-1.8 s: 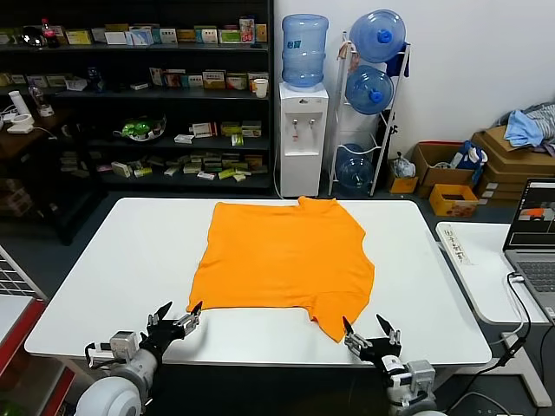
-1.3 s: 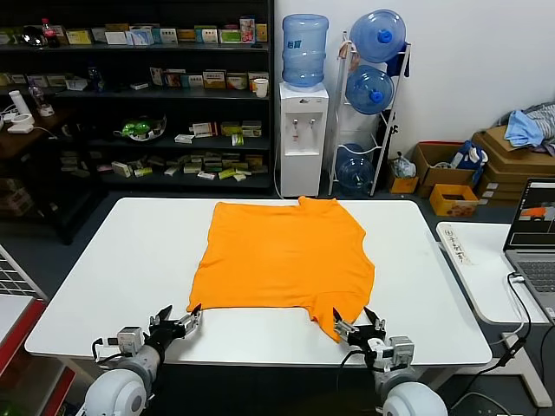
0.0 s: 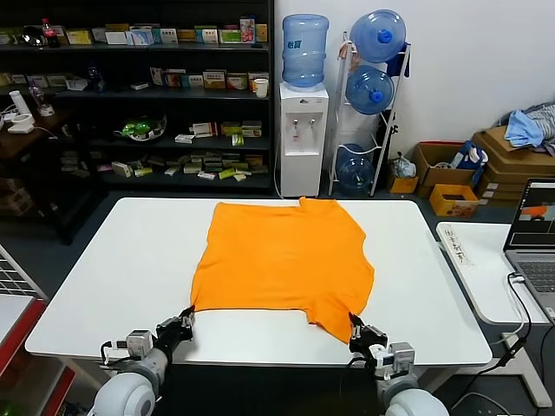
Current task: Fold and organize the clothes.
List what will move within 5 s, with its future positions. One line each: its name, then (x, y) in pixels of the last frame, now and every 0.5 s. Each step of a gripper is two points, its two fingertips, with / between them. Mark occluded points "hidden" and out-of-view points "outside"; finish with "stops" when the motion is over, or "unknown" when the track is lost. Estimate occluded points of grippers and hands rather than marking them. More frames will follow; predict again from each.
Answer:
orange T-shirt: (286, 261) (292, 282) (294, 279) (293, 264) (293, 262) (293, 262) (293, 262) (293, 262) (293, 262) (292, 265) (291, 274)
robot's left gripper: (192, 302)/(194, 302) (187, 325)/(188, 325) (195, 296)/(197, 296) (201, 265)/(202, 265) (196, 261)/(205, 260) (185, 282)/(212, 281) (184, 289)/(213, 288) (184, 288)/(213, 288) (194, 289)/(209, 289) (200, 287)/(202, 287) (194, 293)/(196, 293)
robot's right gripper: (358, 314)/(355, 314) (374, 343)/(371, 343) (373, 301)/(371, 301) (365, 271)/(362, 271) (368, 266)/(353, 266) (394, 286)/(361, 287) (394, 298)/(362, 297) (384, 296)/(361, 295) (378, 299)/(372, 299) (380, 300)/(377, 299) (387, 317)/(385, 317)

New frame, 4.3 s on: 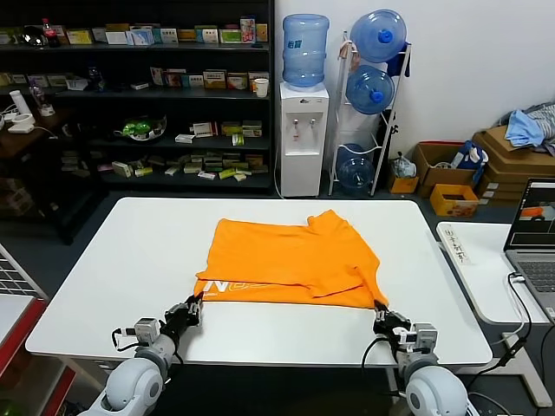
orange T-shirt: (293, 262) (291, 270) (290, 285) (289, 300) stops
robot's left gripper: (199, 289)/(204, 289) (196, 288)/(198, 288) (192, 316)/(194, 316) (179, 336)/(187, 335) (162, 285)/(189, 283) (179, 248)/(206, 246) (187, 249)/(212, 247) (193, 248)/(218, 246) (200, 247)/(216, 246) (208, 247)/(210, 247) (204, 240)/(206, 240)
robot's right gripper: (379, 299)/(377, 299) (383, 307)/(380, 307) (393, 337)/(390, 336) (404, 334)/(395, 334) (407, 268)/(378, 269) (369, 231)/(340, 230) (353, 234)/(326, 235) (352, 243)/(326, 244) (343, 247)/(333, 247) (341, 244)/(339, 244) (349, 246)/(346, 246)

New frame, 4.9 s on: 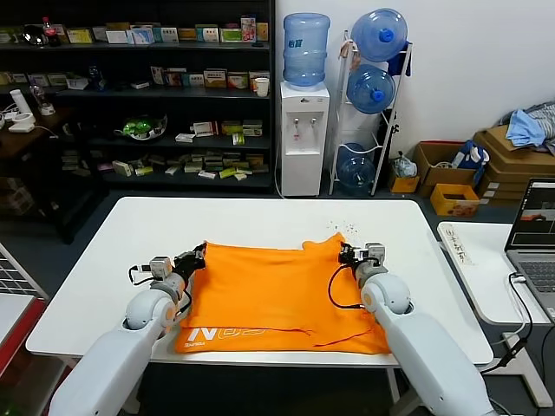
orange T-shirt: (288, 300) (287, 309) (286, 317) (285, 320) (285, 321) (285, 321) (287, 321) (268, 316) (230, 309) (159, 302) (164, 303)
robot's left gripper: (205, 240)/(206, 240) (201, 251)/(203, 251) (199, 273)/(201, 273) (195, 283)/(198, 283) (181, 292)/(202, 293) (176, 307)/(206, 307) (187, 309)/(200, 309) (191, 300)/(193, 300) (143, 271)/(146, 272) (51, 259)/(54, 260) (124, 282)/(127, 282)
robot's right gripper: (347, 243)/(344, 243) (361, 263)/(358, 263) (367, 284)/(364, 284) (371, 295)/(364, 296) (393, 294)/(364, 296) (409, 296)/(373, 298) (413, 297)/(377, 298) (410, 296)/(375, 296) (401, 290)/(367, 290) (391, 286)/(357, 287) (396, 294)/(362, 293)

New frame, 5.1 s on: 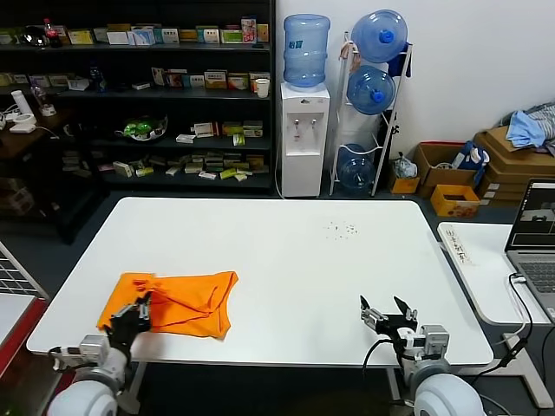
orange T-shirt: (169, 304) (175, 304) (181, 304) (186, 304) (186, 304) (186, 304) (185, 303) (180, 297) (160, 289) (104, 278) (119, 277)
robot's left gripper: (143, 284)/(145, 284) (203, 279)/(205, 279) (211, 280)/(224, 279) (147, 278)/(178, 280) (121, 284)/(152, 284) (126, 291)/(154, 290) (140, 293)/(153, 292) (150, 284)/(152, 284) (135, 255)/(137, 256) (73, 238)/(76, 239) (82, 243)/(85, 244)

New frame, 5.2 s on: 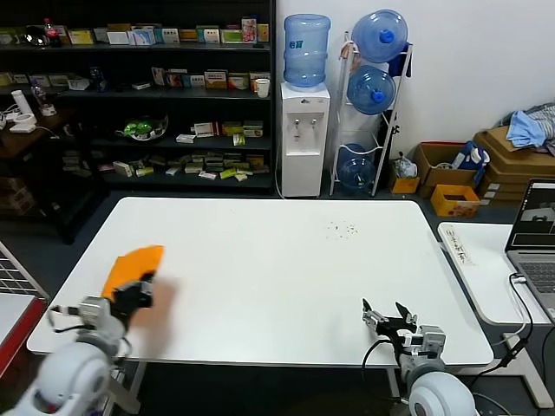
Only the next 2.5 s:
orange T-shirt: (130, 277) (192, 290) (254, 303) (279, 308) stops
robot's left gripper: (137, 260)/(140, 260) (261, 278)/(263, 278) (303, 280)/(306, 280) (284, 266)/(302, 261) (174, 277)/(204, 274) (144, 290)/(178, 292)
robot's right gripper: (399, 302)/(366, 299) (402, 306)/(369, 301) (401, 303)/(368, 298) (407, 280)/(373, 278) (426, 277)/(388, 280) (439, 285)/(397, 288)

